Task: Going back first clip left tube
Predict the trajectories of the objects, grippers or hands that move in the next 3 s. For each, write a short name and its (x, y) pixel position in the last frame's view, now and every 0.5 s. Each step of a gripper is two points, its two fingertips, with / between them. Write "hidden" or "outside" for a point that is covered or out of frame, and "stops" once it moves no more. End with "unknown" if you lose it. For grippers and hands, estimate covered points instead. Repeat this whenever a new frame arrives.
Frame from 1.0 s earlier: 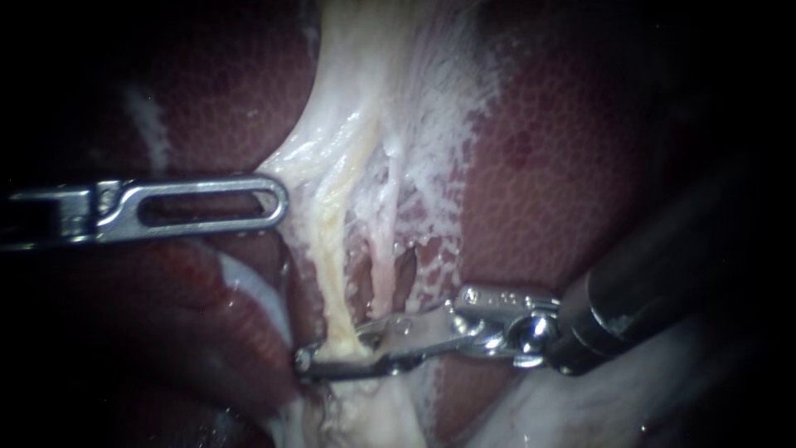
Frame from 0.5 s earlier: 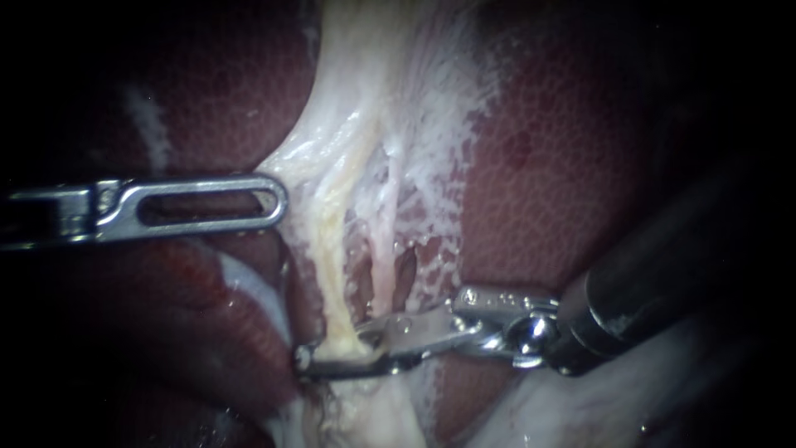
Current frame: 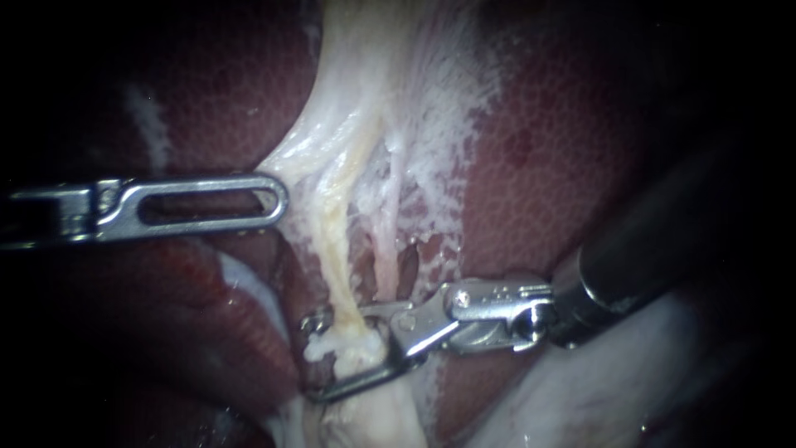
white surgical clip: (342, 341) (342, 340) (343, 340) (344, 340) (347, 340) (354, 342) (358, 343)
pale gallbladder tissue with yellowish duct: (348, 154) (348, 154) (349, 153) (350, 152) (352, 152) (361, 157) (368, 163)
left gripper: (287, 198)/(280, 202) (287, 197)/(279, 201) (286, 193)/(278, 198) (285, 191)/(278, 196) (292, 192)/(284, 197) (316, 204)/(308, 208) (340, 221)/(332, 225)
right gripper: (305, 325)/(311, 397) (328, 308)/(337, 385) (399, 278)/(409, 360) (470, 232)/(479, 321) (486, 212)/(495, 301) stops

